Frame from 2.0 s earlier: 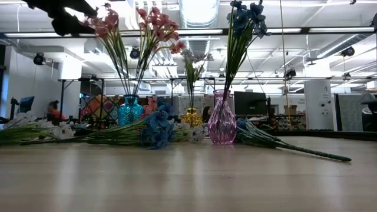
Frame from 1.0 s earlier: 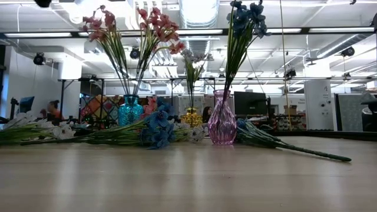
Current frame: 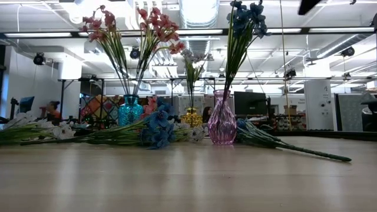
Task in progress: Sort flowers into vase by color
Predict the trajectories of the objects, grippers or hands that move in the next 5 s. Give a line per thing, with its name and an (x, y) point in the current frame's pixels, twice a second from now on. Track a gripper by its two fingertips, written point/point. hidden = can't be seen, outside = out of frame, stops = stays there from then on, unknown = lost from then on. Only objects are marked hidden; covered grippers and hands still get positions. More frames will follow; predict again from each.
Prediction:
blue flower bunch: (277, 141) (277, 141) (277, 141) (277, 141) (277, 141) (277, 141) (280, 136) (286, 112) (291, 87) (287, 46) (278, 5)
robot's right gripper: outside/(303, 13) (304, 58)/(313, 64) (279, 92)/(294, 98) (272, 92)/(288, 99) (262, 125)/(278, 124) (260, 145)/(277, 142) (266, 147)/(275, 146) (282, 138)/(284, 137) (313, 105)/(314, 105) (289, 47)/(290, 48) (283, 1)/(284, 2)

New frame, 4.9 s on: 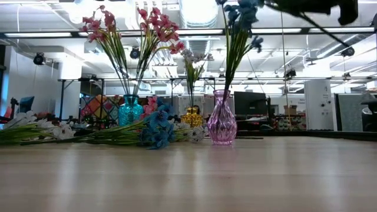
blue flower bunch: (278, 5) hidden hidden hidden hidden hidden hidden hidden hidden hidden (187, 6)
robot's right gripper: (284, 10)/(285, 11) outside outside outside outside outside outside outside outside outside outside

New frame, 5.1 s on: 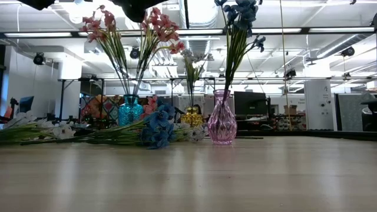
blue flower bunch: (186, 7) (188, 6) (189, 7) (189, 7) (189, 7) (200, 7) (209, 9) (204, 11) (201, 15) (199, 19) (198, 23)
robot's right gripper: outside outside outside outside outside outside outside outside (201, 7)/(202, 7) (201, 21)/(202, 22) (198, 33)/(199, 33)

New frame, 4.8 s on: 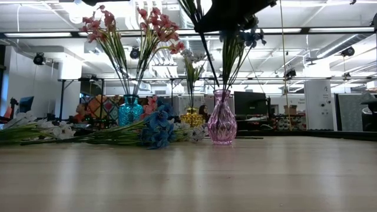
blue flower bunch: (198, 22) (198, 24) (197, 25) (197, 26) (196, 30) (190, 44) (196, 43) (205, 46) (214, 49) stops
robot's left gripper: outside outside outside outside (129, 0)/outside (131, 8)/(127, 0) (132, 8)/(129, 1) (135, 13)/(132, 6) (134, 16)/(130, 8) (100, 50)/(82, 38) (83, 95)/(61, 94)
robot's right gripper: (198, 31)/(199, 32) (199, 35)/(200, 35) (198, 37)/(199, 37) (200, 39)/(200, 39) (198, 38)/(202, 39) (195, 35)/(203, 37) (196, 21)/(205, 25) (199, 2)/(208, 8) outside outside outside

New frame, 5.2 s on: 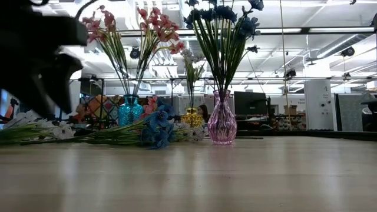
white flower bunch: (28, 131) (28, 131) (28, 131) (28, 131) (31, 133) (35, 118) (39, 98) (44, 52) (50, 7) (79, 9) (109, 11)
robot's left gripper: (68, 114)/(47, 119) outside outside outside outside outside outside (38, 57)/(38, 57) outside outside outside

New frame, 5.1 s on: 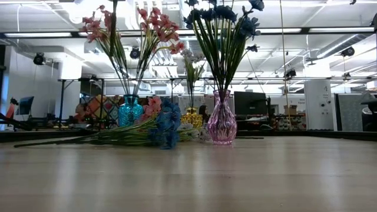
white flower bunch: (115, 12) (129, 12) (140, 13) (142, 16) (149, 18) (177, 13) hidden hidden hidden hidden hidden
robot's right gripper: outside outside outside outside outside outside outside outside outside outside (222, 10)/(222, 11)

